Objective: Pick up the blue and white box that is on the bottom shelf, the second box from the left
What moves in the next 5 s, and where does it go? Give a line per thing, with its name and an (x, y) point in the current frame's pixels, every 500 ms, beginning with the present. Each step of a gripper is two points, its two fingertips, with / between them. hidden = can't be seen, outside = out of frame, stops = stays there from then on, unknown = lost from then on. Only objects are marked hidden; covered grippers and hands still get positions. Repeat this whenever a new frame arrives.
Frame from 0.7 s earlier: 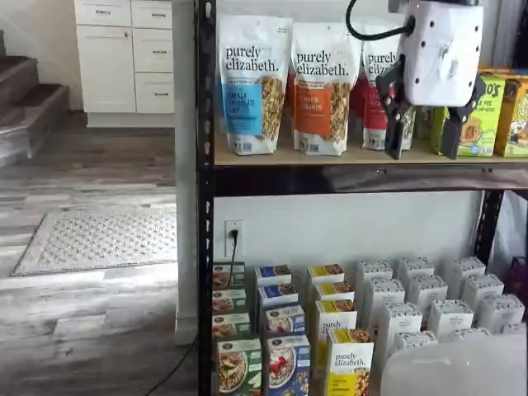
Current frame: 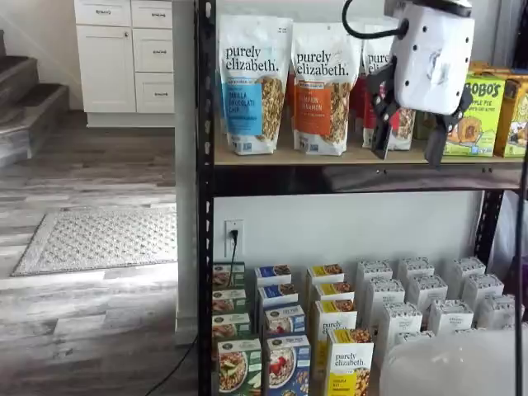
robot gripper: (380, 158)/(434, 167) (365, 182)/(417, 188) (351, 205)/(401, 209) (341, 236)/(389, 238) (330, 267)/(376, 266) (316, 292)/(362, 291) (302, 311)/(346, 309) (294, 324)/(336, 323) (291, 335)/(332, 335) (289, 341)/(330, 340) (286, 344)/(327, 342)

